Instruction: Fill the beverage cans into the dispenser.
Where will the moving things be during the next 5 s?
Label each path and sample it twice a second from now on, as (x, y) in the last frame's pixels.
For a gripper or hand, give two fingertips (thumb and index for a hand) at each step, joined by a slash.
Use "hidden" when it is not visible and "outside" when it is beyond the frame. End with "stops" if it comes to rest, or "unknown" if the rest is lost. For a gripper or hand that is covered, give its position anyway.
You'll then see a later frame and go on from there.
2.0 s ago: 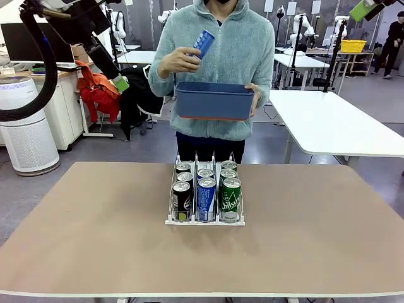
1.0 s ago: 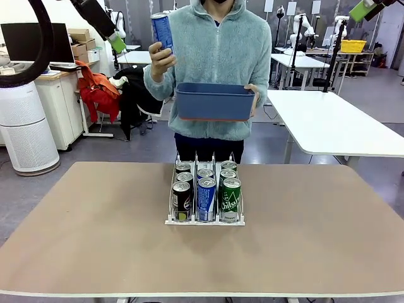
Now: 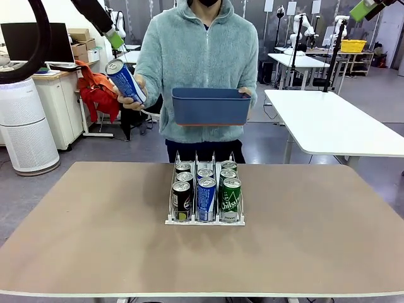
blue beverage can: (126, 82) (125, 85) (125, 84) (125, 84) (122, 86) (122, 89) stops
hand on the right: (239, 91)/(249, 110) (241, 92)/(252, 111) (244, 90)/(254, 110) stops
robot's left gripper: (119, 45)/(108, 33) (125, 58)/(113, 45) (128, 72)/(115, 59) (126, 82)/(112, 69) (126, 87)/(114, 76) (123, 85)/(121, 82) (126, 87)/(117, 79) stops

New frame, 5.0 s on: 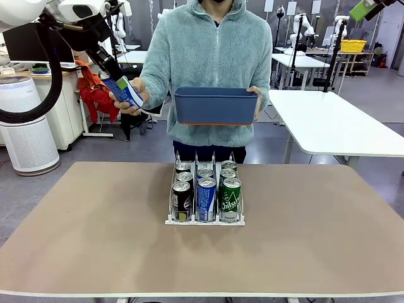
blue beverage can: (121, 90) (121, 90) (121, 91) (122, 91) (122, 92) (130, 97) (139, 103) (149, 110) (167, 120) (167, 121) (185, 142)
blue plastic bin: (216, 106) (215, 105) (217, 104) (219, 103) stops
hand on the left: (133, 81)/(111, 94) (133, 82)/(111, 95) (151, 83)/(135, 100) (170, 84)/(159, 105) (188, 85)/(182, 110) (189, 84)/(183, 109) (189, 83)/(184, 108) (190, 83)/(185, 107) (189, 83)/(184, 108) (187, 83)/(182, 109) outside
robot's left gripper: (125, 87)/(116, 79) (125, 87)/(116, 79) (125, 88)/(116, 79) (125, 88)/(116, 79) (125, 88)/(116, 79) (125, 88)/(117, 80) (133, 91)/(124, 83) (158, 108)/(146, 100) (175, 118)/(163, 110) (174, 118)/(162, 110) (196, 137)/(181, 129)

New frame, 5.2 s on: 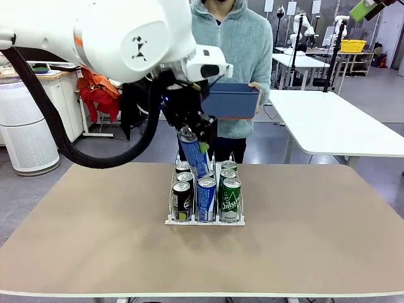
blue beverage can: (194, 152) (206, 180) (206, 184) (206, 188) (210, 198) (209, 205) (206, 205) (200, 196) (198, 189) (202, 188) (204, 188)
blue beverage can: (206, 199) (206, 199) (206, 199) (206, 199) (206, 199) (206, 199) (206, 199) (208, 196) (209, 191) (209, 188) (209, 186)
robot's left gripper: (204, 148)/(189, 140) (217, 180)/(201, 170) (218, 187)/(202, 177) (218, 188)/(202, 177) (221, 195)/(204, 187) (220, 207)/(203, 199) (219, 208)/(203, 200) (212, 195)/(196, 187) (209, 186)/(195, 180) (213, 185)/(199, 180) (214, 185)/(201, 178)

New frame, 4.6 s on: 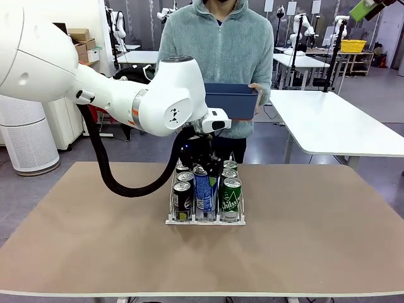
blue beverage can: (203, 188) (204, 187) (205, 191) (206, 195) (208, 198) stops
robot's left gripper: (214, 185)/(200, 179) (215, 185)/(201, 179) (219, 191)/(205, 185) (219, 196)/(206, 189) (220, 196)/(205, 189) (223, 194)/(200, 183) (222, 186)/(198, 175) (222, 186)/(198, 174) (222, 186)/(198, 174) (220, 180)/(196, 169) (184, 142)/(162, 129)

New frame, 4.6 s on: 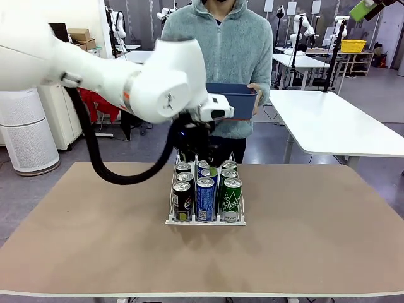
robot's left gripper: (216, 176)/(193, 164) (176, 132)/(154, 119) (149, 92)/(125, 82) (137, 80)/(112, 72) (138, 81)/(114, 72) (134, 57)/(108, 49) (126, 28)/(99, 18) (123, 12)/(96, 1) (123, 3)/outside stops

